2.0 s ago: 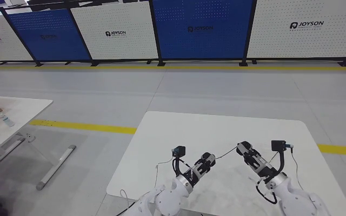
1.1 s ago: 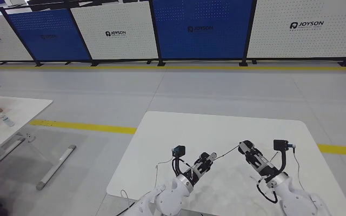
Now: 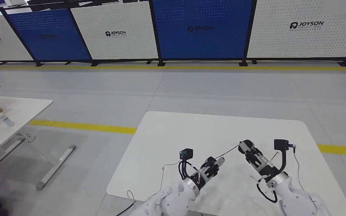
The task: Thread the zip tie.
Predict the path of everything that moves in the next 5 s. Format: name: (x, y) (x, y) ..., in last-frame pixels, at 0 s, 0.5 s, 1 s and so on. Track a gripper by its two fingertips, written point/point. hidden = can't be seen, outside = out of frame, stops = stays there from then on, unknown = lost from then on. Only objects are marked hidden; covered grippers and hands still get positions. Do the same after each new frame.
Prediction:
black zip tie: (229, 151) (228, 152) (228, 152) (228, 152) (228, 153) (227, 154) (227, 155) (223, 156) (218, 154) stops
robot's left gripper: (216, 159)/(225, 157) (217, 156)/(225, 153) (219, 156)/(225, 154) (222, 155)/(222, 155) (223, 156)/(223, 156) (225, 158)/(225, 158) (222, 157)/(222, 157) (221, 156)/(222, 156) (217, 153)/(218, 153) stops
robot's right gripper: (239, 142)/(239, 142) (239, 143)/(239, 143) (239, 142)/(239, 142) (239, 143)/(239, 143) (238, 143)/(239, 143) (237, 144)/(237, 144) (238, 143)/(238, 143) (232, 148)/(243, 147) (237, 150)/(248, 149) (229, 154)/(247, 148) (224, 154)/(242, 146)

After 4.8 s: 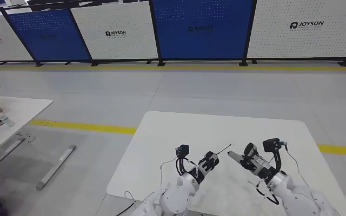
black zip tie: (217, 154) (218, 155) (218, 155) (220, 157) (221, 157) (222, 157) (223, 155) stops
robot's left gripper: (217, 153)/(217, 153) (217, 154)/(218, 154) (218, 155)/(218, 155) (220, 156)/(220, 156) (222, 156)/(222, 156) (223, 157)/(223, 157) (214, 159)/(226, 153) (220, 155)/(221, 155) (220, 155)/(221, 155) (219, 156)/(222, 155) (220, 154)/(221, 154)
robot's right gripper: (228, 153)/(245, 147) (224, 153)/(241, 146) (222, 153)/(236, 147) (226, 150)/(226, 150) (225, 151)/(225, 151) (226, 151)/(226, 151) (229, 150)/(229, 150) (230, 149)/(230, 149) stops

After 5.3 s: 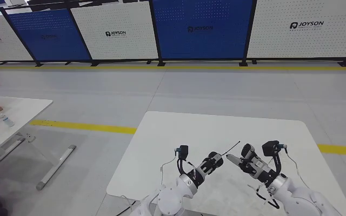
robot's left gripper: (221, 153)/(221, 153) (217, 151)/(217, 150) (215, 149)/(215, 149) (219, 154)/(219, 154) (221, 154)/(222, 154) (225, 156)/(225, 156) (225, 156)/(226, 156) (221, 154)/(221, 154) (223, 156)/(223, 156) (225, 157)/(226, 157) (226, 157)/(226, 157)
robot's right gripper: (227, 156)/(242, 147) (227, 161)/(245, 149) (232, 161)/(253, 149) (223, 166)/(244, 152) (223, 160)/(238, 151) (220, 158)/(227, 153) (222, 158)/(231, 152) (230, 166)/(251, 153) (230, 168)/(251, 154) (235, 171)/(257, 158) (236, 165)/(259, 152)

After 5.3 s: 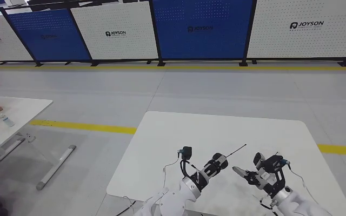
black zip tie: (231, 154) (234, 155) (237, 156) stops
robot's left gripper: (226, 155)/(226, 155) (231, 155)/(231, 155) (232, 156)/(232, 156) (234, 158)/(234, 158) stops
robot's right gripper: (233, 168)/(255, 155) (232, 164)/(254, 154) (229, 164)/(248, 155) (228, 162)/(244, 153) (229, 160)/(241, 154) (231, 158)/(238, 155) (233, 157)/(235, 156) (231, 159)/(236, 156) (231, 158)/(236, 155) (234, 157)/(234, 156) (233, 157)/(233, 157)

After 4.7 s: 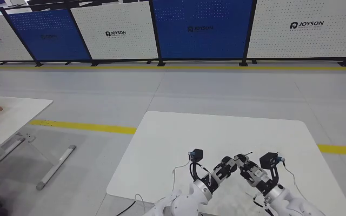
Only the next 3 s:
black zip tie: (237, 159) (240, 157) (239, 158) (238, 158) (241, 156) stops
robot's left gripper: (235, 158)/(235, 158) (237, 158)/(237, 158) (236, 158)/(236, 158) (237, 157)/(237, 157) (232, 155)/(232, 155) (226, 154)/(227, 154) (202, 158)/(209, 148)
robot's right gripper: (234, 156)/(234, 156) (233, 157)/(233, 157) (232, 158)/(232, 158) (230, 160)/(231, 160) (234, 156)/(234, 156) (239, 153)/(239, 153) (240, 152)/(241, 152)

